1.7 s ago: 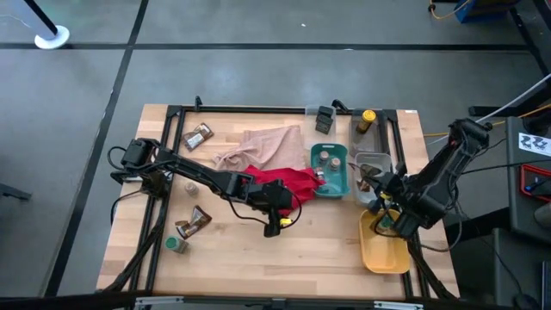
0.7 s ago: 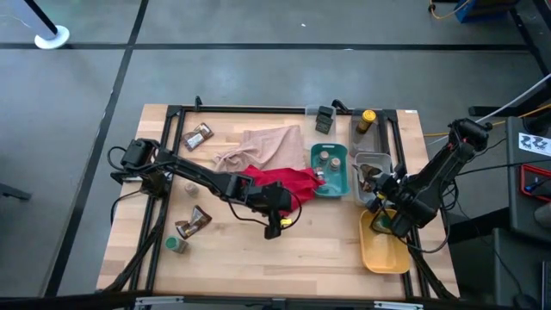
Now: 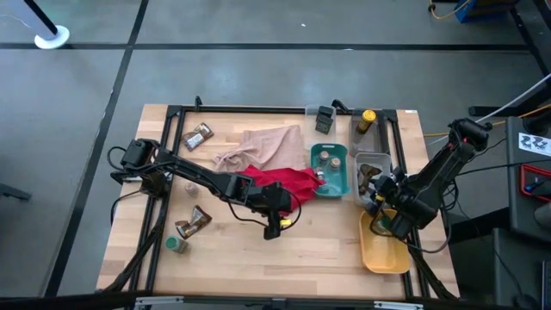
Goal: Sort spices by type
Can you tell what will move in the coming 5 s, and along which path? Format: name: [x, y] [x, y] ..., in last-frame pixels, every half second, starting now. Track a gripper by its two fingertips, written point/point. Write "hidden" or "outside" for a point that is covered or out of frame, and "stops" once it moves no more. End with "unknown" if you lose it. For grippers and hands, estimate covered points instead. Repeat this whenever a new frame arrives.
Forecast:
robot's left gripper: [292, 213]/[292, 222] [282, 207]/[282, 216] [253, 173]/[257, 181] [251, 160]/[256, 167] [240, 149]/[246, 156] [215, 131]/[220, 138] [203, 121]/[212, 129] [197, 128]/[207, 135] [197, 132]/[206, 140] [196, 132]/[206, 138] [201, 132]/[211, 137]
robot's right gripper: [363, 185]/[367, 180] [363, 187]/[366, 182] [363, 186]/[367, 181] [361, 182]/[365, 177] [360, 184]/[363, 178] [356, 191]/[359, 185] [356, 190]/[359, 184] [349, 184]/[352, 178] [338, 183]/[340, 176] [334, 179]/[336, 172] [332, 177]/[334, 171]

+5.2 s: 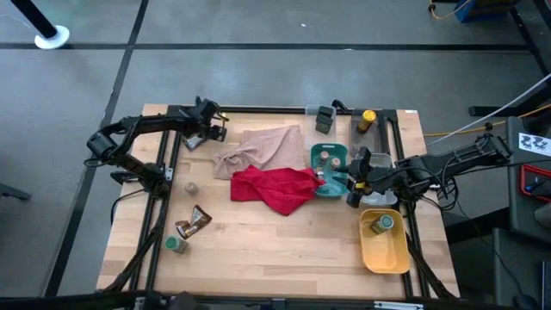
brown and orange spice packet: [197, 136] [197, 136] [196, 136] [202, 133] [237, 130] [273, 137] [282, 178] [279, 197] [279, 197] [278, 205] [276, 211]
robot's left gripper: [204, 130]/[214, 133] [201, 131]/[212, 133] [201, 131]/[209, 133] [211, 136]/[212, 136] [246, 128]/[246, 128] [277, 139]/[277, 139] [282, 184]/[282, 185] [278, 206]/[278, 206] [278, 207]/[278, 207] [276, 215]/[276, 215] [267, 231]/[267, 231]
robot's right gripper: [332, 177]/[334, 171] [332, 179]/[334, 172] [332, 181]/[334, 174] [332, 181]/[334, 174] [331, 185]/[332, 178] [318, 188]/[319, 181] [308, 184]/[309, 177] [306, 185]/[306, 178] [295, 194]/[295, 186] [288, 198]/[287, 191] [287, 204]/[285, 196]

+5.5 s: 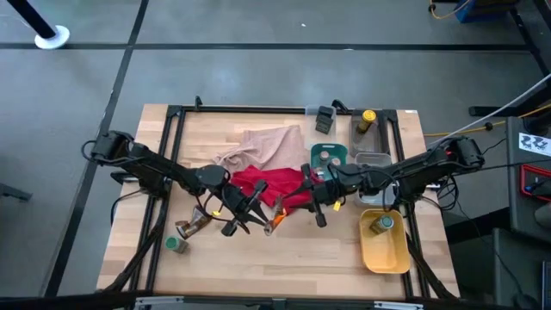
brown and orange spice packet: [275, 216] [276, 216] [276, 215] [278, 223] [277, 220] [277, 220] [280, 217] [283, 213] [285, 208] [295, 202] [331, 185]
robot's left gripper: [270, 227]/[270, 227] [272, 227]/[272, 227] [273, 227]/[273, 227] [272, 229]/[272, 229] [272, 229]/[272, 229] [271, 229]/[271, 229] [273, 225]/[273, 225] [277, 216]/[277, 216] [279, 213]/[279, 213] [284, 200]/[282, 206] [284, 199]/[281, 208]
robot's right gripper: [286, 207]/[283, 199] [282, 207]/[280, 199] [280, 200]/[279, 186] [286, 218]/[281, 204] [283, 206]/[280, 193] [285, 213]/[280, 199] [289, 220]/[282, 207] [291, 222]/[283, 209] [286, 215]/[283, 208] [292, 208]/[290, 205] [338, 183]/[338, 180]

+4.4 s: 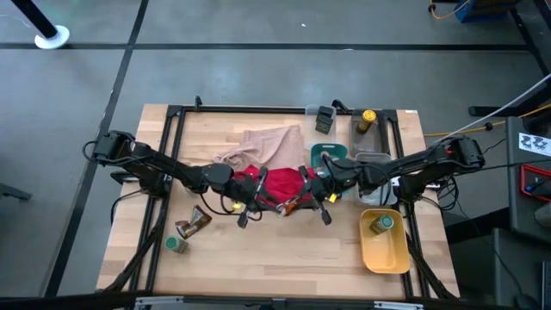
brown and orange spice packet: [288, 206] [321, 188] [358, 174] [355, 171] [360, 159] [367, 159] [377, 168] [380, 173] [382, 175] stops
robot's left gripper: [283, 204]/[282, 207] [284, 198]/[281, 208] [283, 199]/[281, 209] [283, 200]/[280, 209] [282, 201]/[279, 210] [282, 201]/[279, 210] [282, 201]/[279, 210] [282, 201]/[279, 210] [282, 201]/[279, 210] [281, 200]/[279, 209] [261, 177]/[262, 185]
robot's right gripper: [289, 211]/[287, 208] [325, 189]/[325, 186] [367, 177]/[368, 174] [365, 181]/[366, 178] [367, 163]/[368, 161] [377, 145]/[379, 142] [392, 164]/[393, 161] [390, 168]/[391, 165] [389, 170]/[392, 163] [389, 169]/[393, 159] [376, 153]/[381, 144]

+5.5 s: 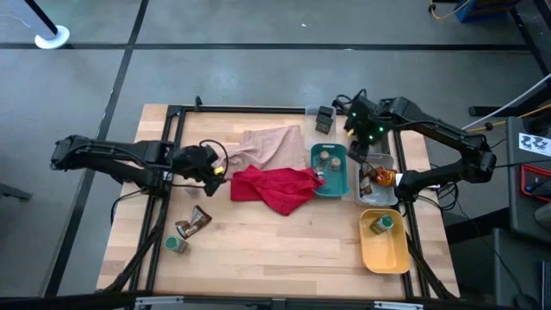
small silver-capped spice jar: [191, 189] hidden hidden hidden hidden hidden hidden [213, 183] [243, 177] [294, 167] [320, 163]
robot's left gripper: [223, 174]/[226, 180] [199, 184]/[203, 190] [186, 184]/[192, 189] [185, 184]/[192, 189] [187, 184]/[192, 190] [189, 183]/[196, 192] [188, 184]/[197, 193] [192, 188]/[199, 194] [231, 184]/[236, 189] [290, 162]/[293, 169] [321, 161]/[324, 168]
robot's right gripper: [353, 151]/[359, 143] [335, 146]/[339, 138] [334, 145]/[338, 137] [334, 145]/[338, 137] [334, 145]/[338, 137] [334, 145]/[338, 137] [334, 145]/[338, 137] [334, 145]/[338, 137] [334, 145]/[338, 137] [333, 146]/[337, 138] [335, 150]/[338, 141]

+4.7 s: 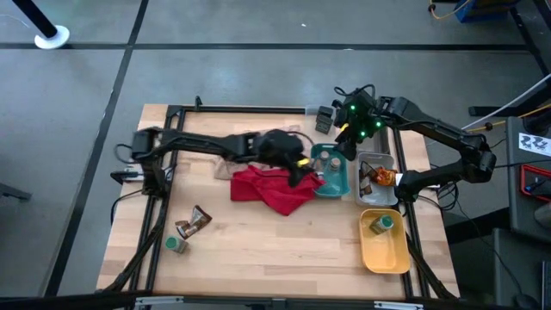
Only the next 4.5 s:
robot's left gripper: [309, 161]/[312, 169] [321, 162]/[324, 169] stops
robot's right gripper: [333, 150]/[336, 142] [335, 150]/[338, 141] [336, 151]/[339, 142] [332, 169]/[334, 159] [328, 163]/[332, 154] stops

